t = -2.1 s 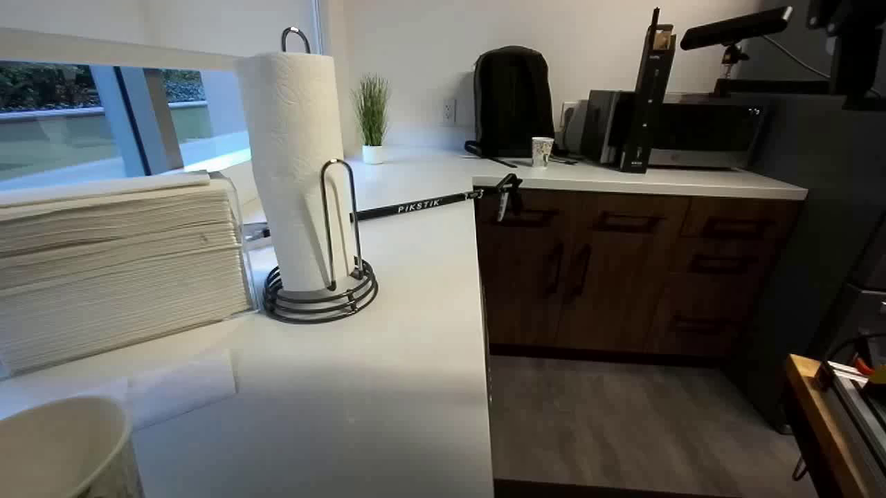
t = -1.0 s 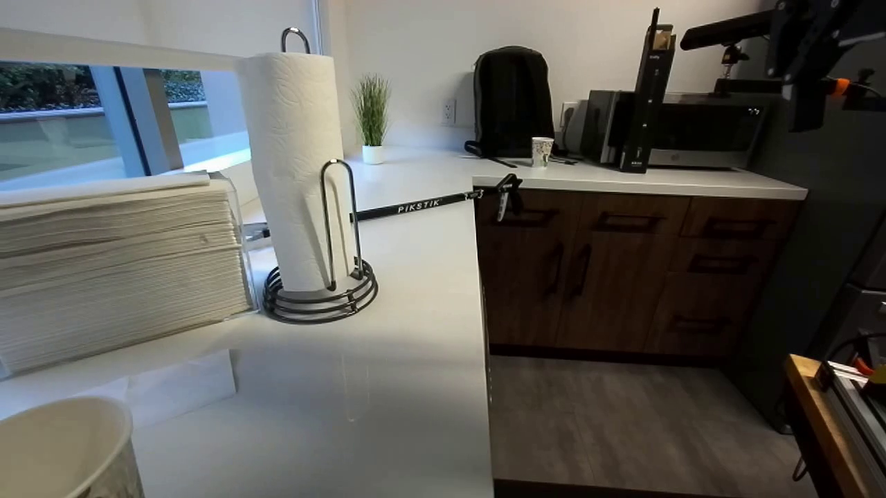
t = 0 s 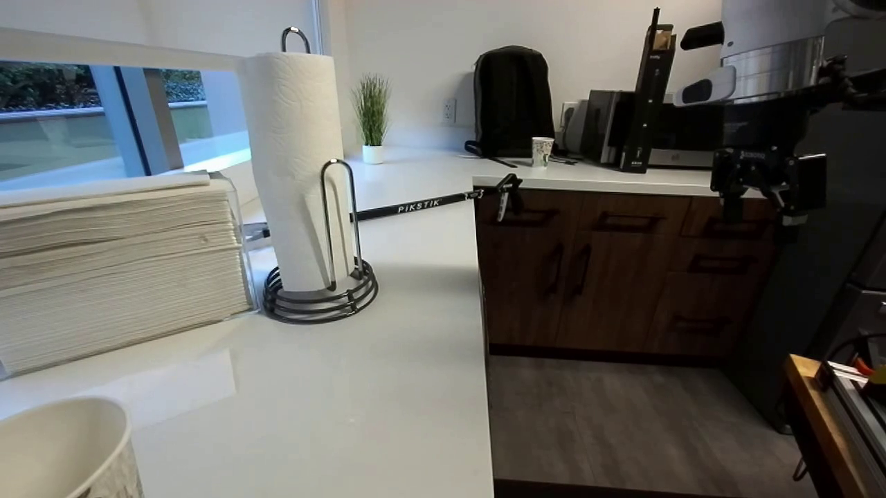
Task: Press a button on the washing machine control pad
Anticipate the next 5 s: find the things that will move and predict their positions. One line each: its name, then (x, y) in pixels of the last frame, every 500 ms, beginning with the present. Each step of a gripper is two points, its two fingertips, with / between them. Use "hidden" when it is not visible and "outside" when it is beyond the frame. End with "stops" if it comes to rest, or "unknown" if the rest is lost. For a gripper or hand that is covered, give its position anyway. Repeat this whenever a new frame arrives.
gripper: (733, 224)/(782, 243) (731, 224)/(776, 244) (660, 230)/(681, 253) (631, 260)/(640, 277) (594, 254)/(595, 258) (590, 258)/(590, 258) (555, 266)/(555, 266) (553, 283)/(553, 283) (534, 292)/(534, 292) (517, 293)/(517, 294) (514, 294)/(514, 294)

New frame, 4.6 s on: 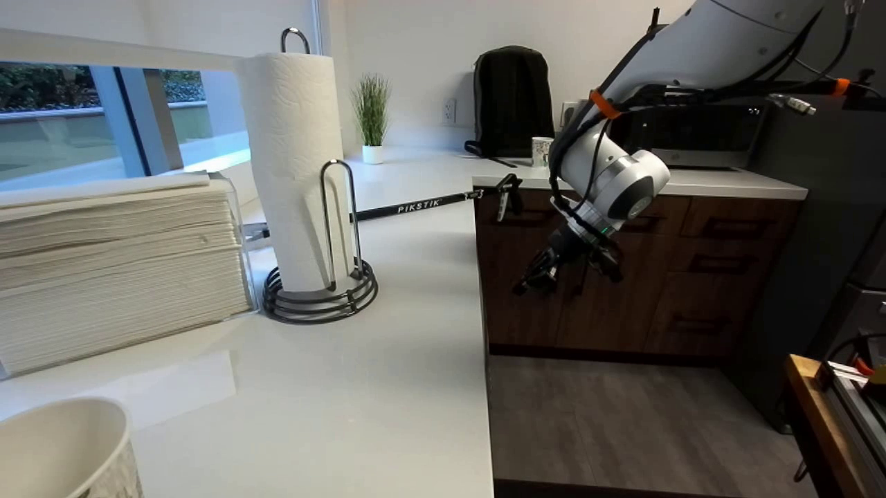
gripper: (516, 293)/(516, 293) (512, 293)/(512, 293) (506, 291)/(506, 291) (506, 291)/(506, 291) (505, 293)/(505, 293) (501, 291)/(501, 291) (495, 292)/(495, 292) stops

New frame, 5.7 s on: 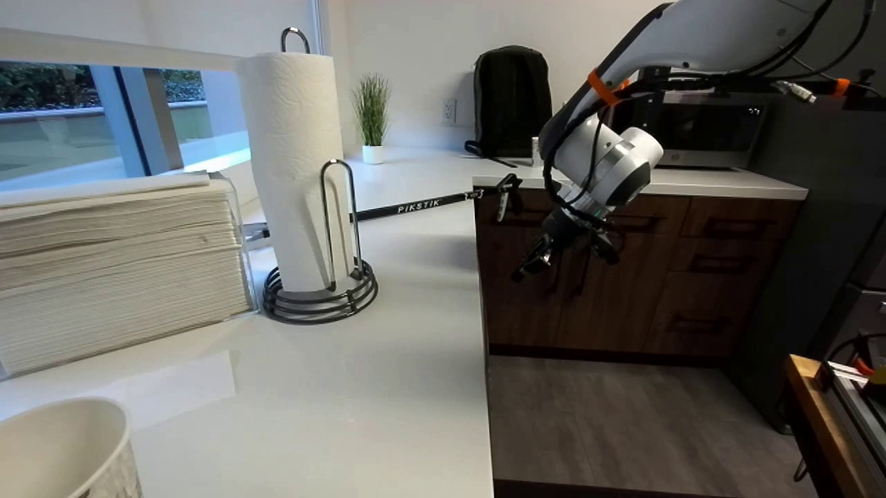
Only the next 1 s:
gripper: (515, 280)/(515, 280) (550, 279)/(547, 290) (586, 244)/(577, 256)

